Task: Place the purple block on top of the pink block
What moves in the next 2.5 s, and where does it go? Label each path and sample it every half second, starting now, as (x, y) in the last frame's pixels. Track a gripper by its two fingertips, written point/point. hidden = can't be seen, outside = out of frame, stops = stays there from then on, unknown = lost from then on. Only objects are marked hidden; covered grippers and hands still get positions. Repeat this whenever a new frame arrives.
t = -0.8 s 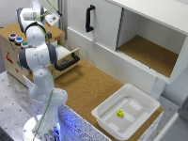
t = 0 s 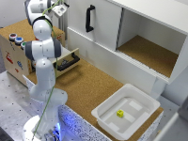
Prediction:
gripper: (52, 20)/(46, 26) (56, 24)/(48, 28) (55, 28)/(47, 30) (55, 29)/(47, 32) (52, 30)/(49, 31) (51, 28)/(48, 29)

